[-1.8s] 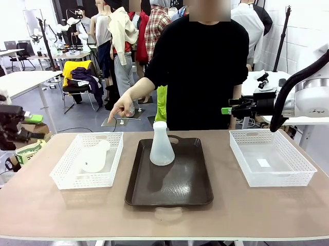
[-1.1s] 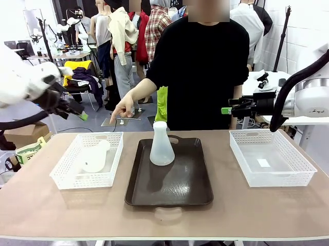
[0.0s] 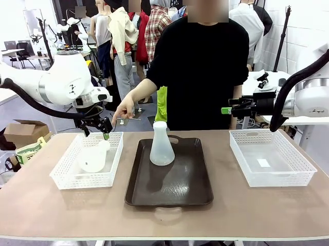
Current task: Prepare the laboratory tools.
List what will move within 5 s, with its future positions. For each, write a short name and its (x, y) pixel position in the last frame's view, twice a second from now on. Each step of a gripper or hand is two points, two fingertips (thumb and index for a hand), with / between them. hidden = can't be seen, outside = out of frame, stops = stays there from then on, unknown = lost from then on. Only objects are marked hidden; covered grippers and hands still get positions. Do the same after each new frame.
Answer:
hand on the left: (131, 117)/(113, 126) (130, 117)/(113, 126) (131, 118)/(114, 126) (132, 118)/(117, 125) (138, 119)/(126, 122) (150, 122)/(143, 124) outside outside outside outside outside
robot's left gripper: (107, 139)/(89, 136) (107, 139)/(89, 136) (110, 144)/(92, 141) (112, 145)/(95, 143) (112, 148)/(95, 146) (111, 150)/(97, 148) (110, 150)/(101, 149) stops

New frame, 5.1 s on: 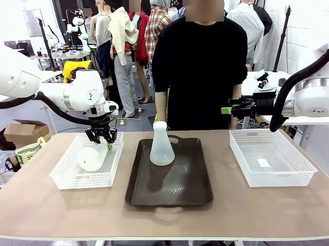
translucent white conical flask: (94, 157) (84, 151) (73, 142) (68, 142) (67, 142) (69, 139) (79, 127) (91, 113) (96, 116) (110, 117) (142, 139)
hand on the right: outside outside (214, 107)/(221, 112) (195, 112)/(196, 122) (185, 123)/(187, 141) (183, 129)/(186, 151) (183, 128)/(186, 152) (183, 128)/(185, 151) stops
robot's left gripper: (111, 150)/(101, 149) (104, 147)/(94, 147) (95, 132)/(85, 133) (90, 133)/(80, 133) (91, 133)/(80, 133) (91, 133)/(80, 133) (100, 113)/(92, 111) (106, 92)/(105, 88) (104, 103)/(110, 97) (108, 100)/(114, 93) (138, 119)/(148, 109)

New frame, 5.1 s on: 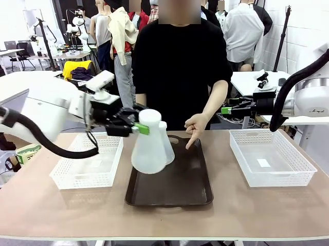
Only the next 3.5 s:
translucent white conical flask: (149, 145) (163, 155) (164, 161) (162, 166) (171, 172) (173, 173) stops
hand on the right: (186, 126)/(187, 149) (186, 126)/(186, 148) (188, 121)/(187, 137) (194, 118)/(198, 122) outside outside outside outside
robot's left gripper: (147, 126)/(156, 116) (168, 142)/(175, 133) (169, 150)/(176, 141) (170, 155)/(176, 147) (169, 157)/(178, 148) (164, 160)/(177, 147) stops

